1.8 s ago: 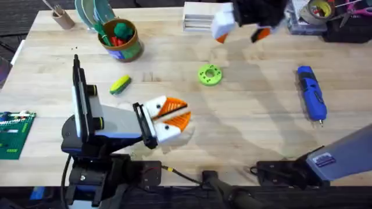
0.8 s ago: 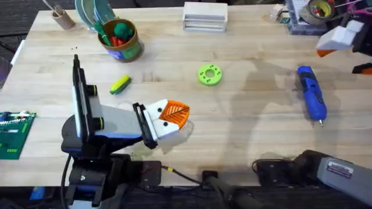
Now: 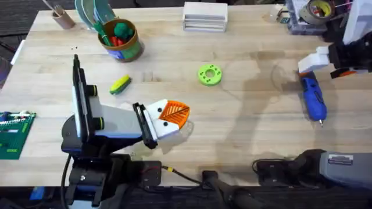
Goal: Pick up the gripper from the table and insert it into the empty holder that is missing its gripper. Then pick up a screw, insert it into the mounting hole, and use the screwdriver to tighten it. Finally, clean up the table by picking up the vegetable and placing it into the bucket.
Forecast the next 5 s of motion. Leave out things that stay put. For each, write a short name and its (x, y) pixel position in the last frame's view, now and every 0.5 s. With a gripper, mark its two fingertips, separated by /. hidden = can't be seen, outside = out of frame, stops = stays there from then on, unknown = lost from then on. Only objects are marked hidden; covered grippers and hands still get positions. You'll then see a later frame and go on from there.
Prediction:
blue electric screwdriver: (312, 95) (312, 95) (312, 95) (312, 95) (311, 94) (310, 85) (321, 60) (333, 39) (295, 32) (221, 29) (175, 35)
right gripper: (301, 76)/(332, 77) (295, 82)/(322, 80) (291, 86)/(320, 83) (292, 86)/(318, 83) (295, 84)/(316, 82) (298, 72)/(316, 73) (314, 42)/(331, 44) (333, 12)/(349, 15) (299, 3)/(314, 5) (219, 4)/(234, 0) (164, 16)/(180, 4)

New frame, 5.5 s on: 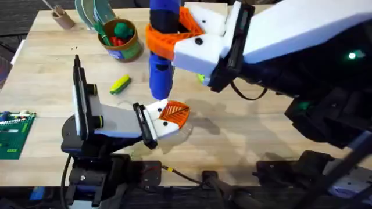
blue electric screwdriver: (163, 44) (153, 52) (151, 53) (149, 53) (149, 54) (149, 54) (152, 58) (154, 57) (152, 56) (131, 49) (143, 55)
right gripper: (146, 29)/(160, 16) (135, 50)/(145, 31) (133, 51)/(144, 31) (131, 53)/(142, 31) (131, 53)/(142, 31) (131, 53)/(142, 32) (134, 57)/(144, 36) (137, 55)/(147, 35) (138, 48)/(151, 28) (131, 20)/(157, 0) (148, 0)/(183, 0)

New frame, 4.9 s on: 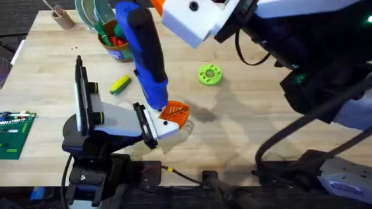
blue electric screwdriver: (145, 56) (139, 55) (138, 55) (138, 55) (138, 55) (138, 55) (138, 55) (138, 54) (147, 51) (171, 43) (196, 35)
right gripper: (148, 0)/(183, 0) (147, 0)/(184, 0) (151, 20)/(184, 0) (176, 19)/(199, 0) (151, 33)/(172, 4) (116, 42)/(141, 12) (102, 44)/(131, 18) (108, 33)/(131, 20) (119, 28)/(138, 17) (147, 18)/(163, 11) (175, 8)/(188, 4)

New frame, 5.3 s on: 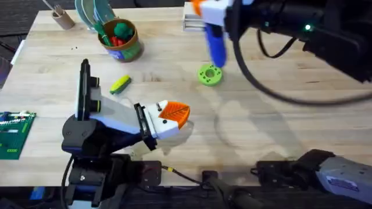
blue electric screwdriver: (213, 30) (244, 41) (236, 52) stops
left gripper: (189, 106)/(189, 107) (188, 104)/(189, 106) (188, 104)/(189, 106) (187, 102)/(190, 108) (185, 98)/(193, 113) (182, 94)/(195, 118) (181, 92)/(197, 120) (181, 92)/(197, 120) (181, 92)/(197, 120) (157, 87)/(176, 107) (132, 83)/(156, 94)
right gripper: (194, 2)/(205, 0) (228, 34)/(236, 27) (225, 60)/(227, 45) (223, 59)/(227, 41) (222, 51)/(231, 37) (221, 44)/(235, 33) stops

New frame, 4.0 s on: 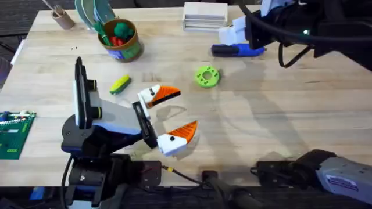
yellow and green toy corn: (120, 85) (120, 85) (120, 85) (120, 85) (118, 81) (116, 78) (114, 74) (97, 26) (102, 22) (118, 38) (124, 40)
left gripper: (181, 92)/(197, 120) (157, 87)/(176, 107) (132, 83)/(156, 94) (108, 79)/(135, 81) (108, 76)/(129, 78) (108, 74)/(124, 75) (108, 71)/(118, 72) (94, 28)/(103, 27) (98, 24)/(108, 21) (105, 35)/(125, 31) (100, 34)/(134, 29)

